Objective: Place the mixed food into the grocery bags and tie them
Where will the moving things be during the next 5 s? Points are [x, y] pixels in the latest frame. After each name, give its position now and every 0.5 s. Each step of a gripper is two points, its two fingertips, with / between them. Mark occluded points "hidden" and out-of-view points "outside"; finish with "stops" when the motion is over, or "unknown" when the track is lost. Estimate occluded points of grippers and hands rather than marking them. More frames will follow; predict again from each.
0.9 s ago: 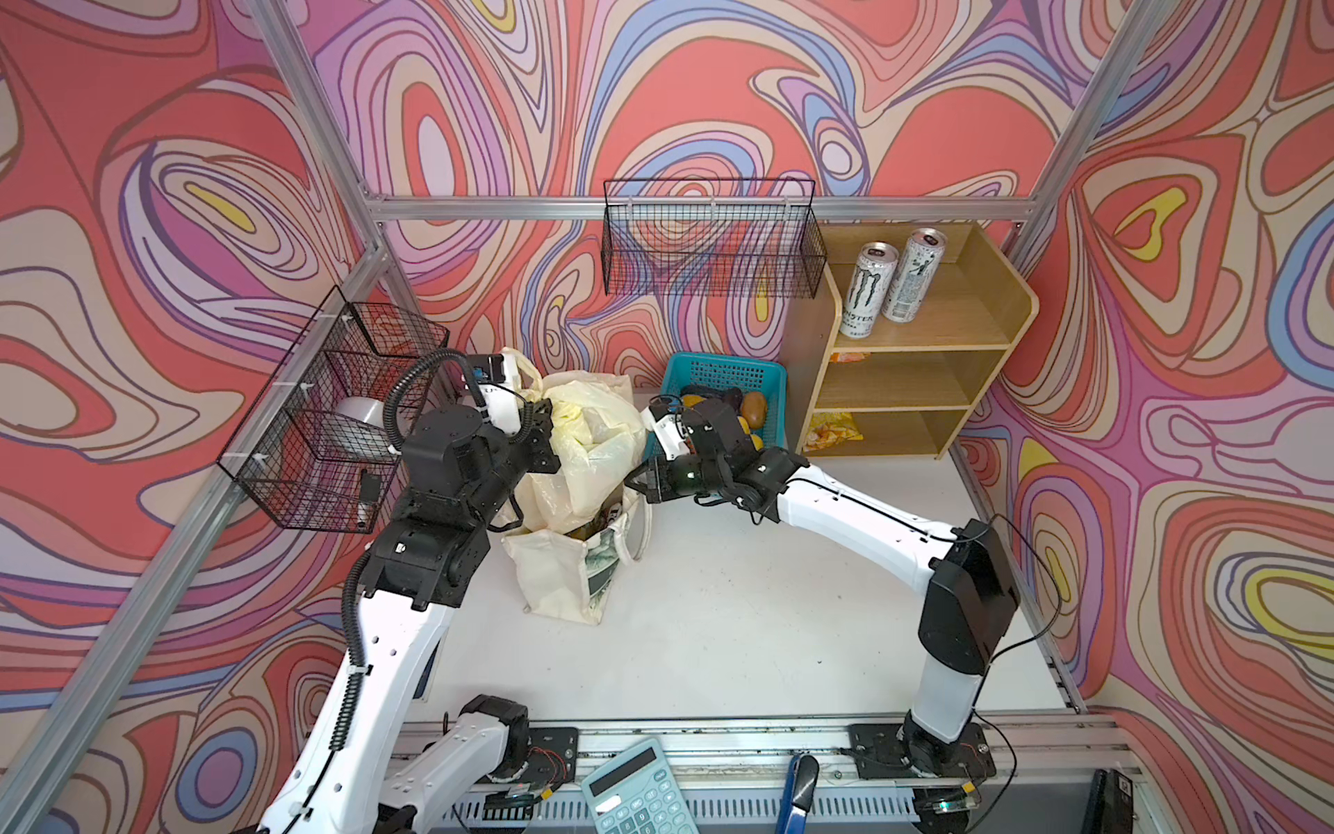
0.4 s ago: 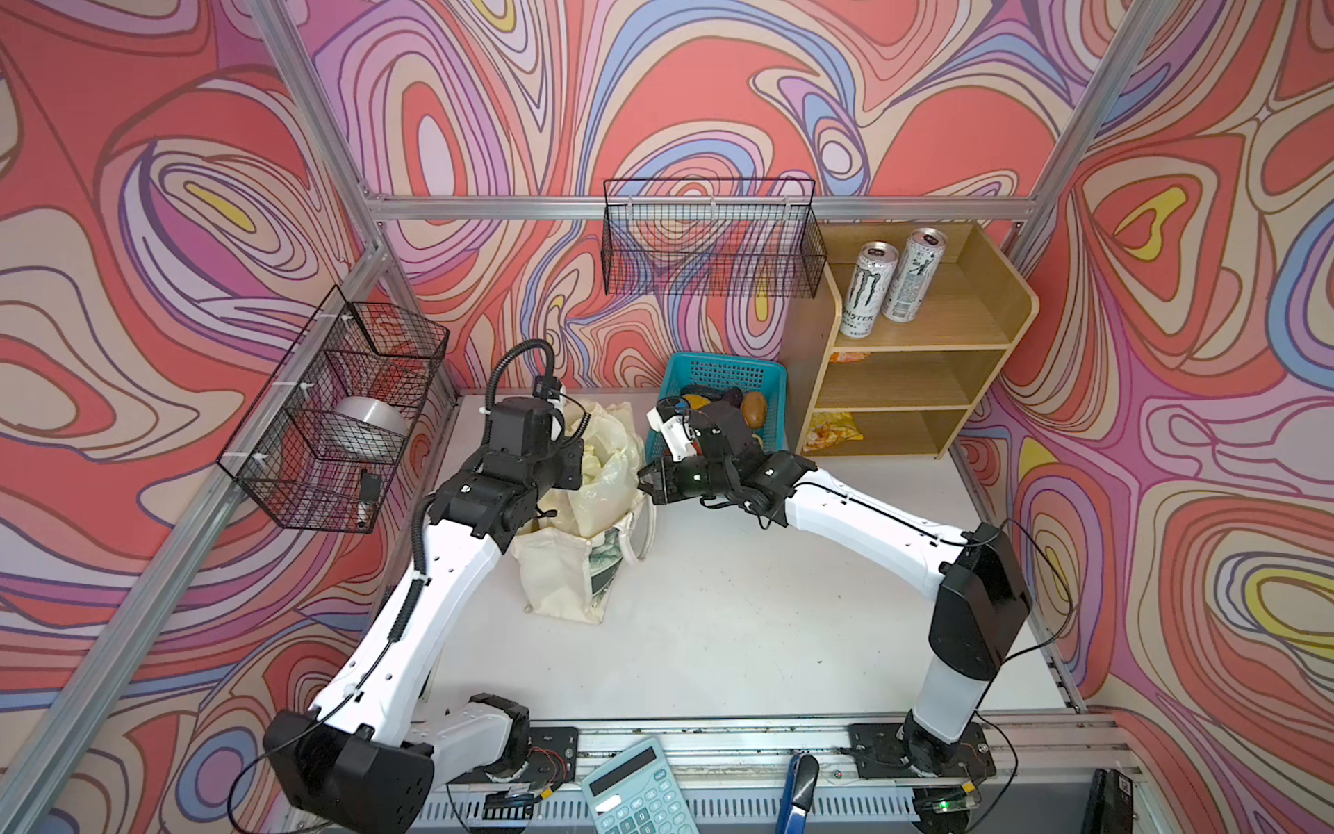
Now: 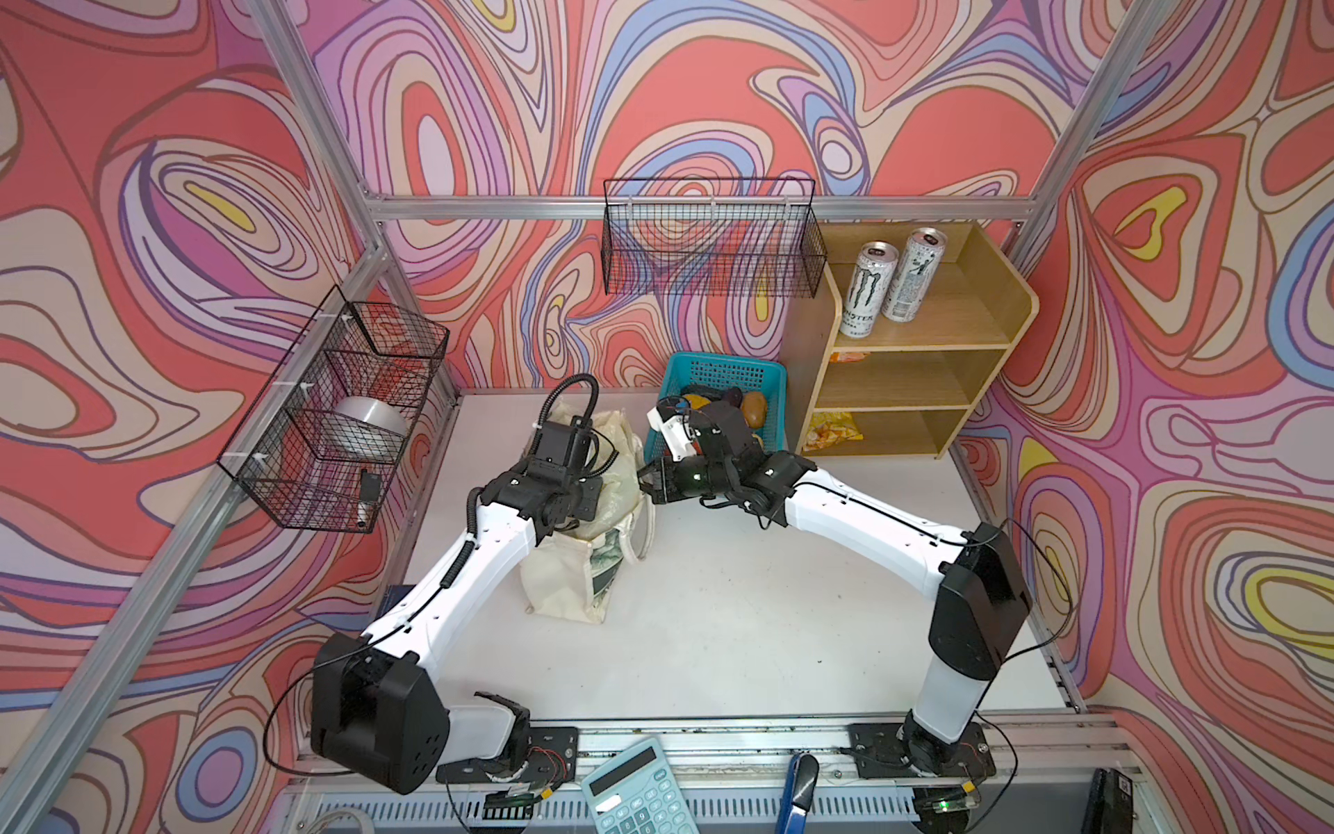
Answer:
cream canvas tote bag: [577, 525] [577, 525] [577, 525] [578, 525] [584, 521] [608, 525] stops
robot's left gripper: [575, 487]/[576, 488] [582, 503]/[586, 504] [564, 455]/[620, 466] [497, 450]/[557, 447] [562, 476]/[564, 476] [599, 486]/[600, 486] [574, 477]/[616, 472] [541, 444]/[596, 438] [461, 471]/[525, 456] [464, 518]/[523, 504] [500, 523]/[552, 517]
robot's right gripper: [631, 480]/[632, 479] [631, 479]/[632, 479] [631, 479]/[632, 479] [631, 480]/[633, 480] [635, 477]/[637, 477] [605, 467]/[606, 467] [631, 479]/[645, 478] [683, 459]/[723, 459] [825, 444]/[885, 455] [879, 465]/[935, 486] [855, 490]/[907, 501]

